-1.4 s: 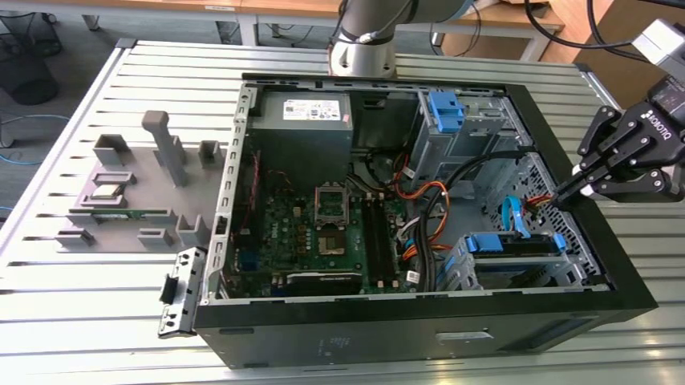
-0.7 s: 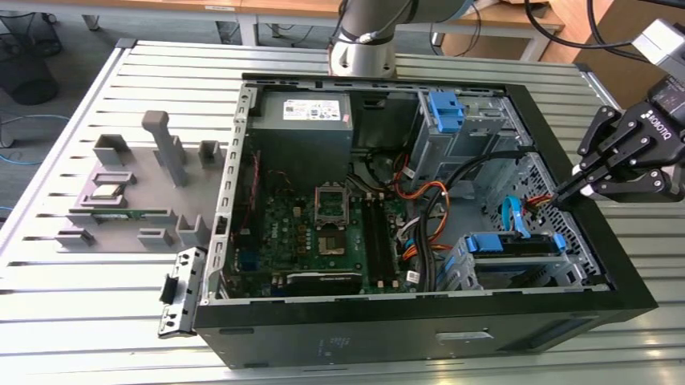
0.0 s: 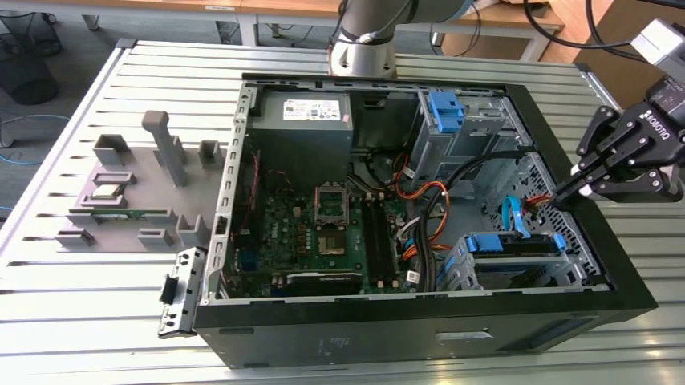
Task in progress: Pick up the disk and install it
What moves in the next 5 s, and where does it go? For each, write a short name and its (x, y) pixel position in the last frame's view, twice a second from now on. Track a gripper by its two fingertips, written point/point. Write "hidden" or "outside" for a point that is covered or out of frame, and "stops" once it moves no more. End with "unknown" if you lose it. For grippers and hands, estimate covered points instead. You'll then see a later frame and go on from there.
gripper: (566, 195)/(568, 200) (561, 196)/(563, 201) (560, 198)/(562, 203) (558, 199)/(561, 204) (556, 201)/(558, 206) (555, 202)/(557, 207) stops

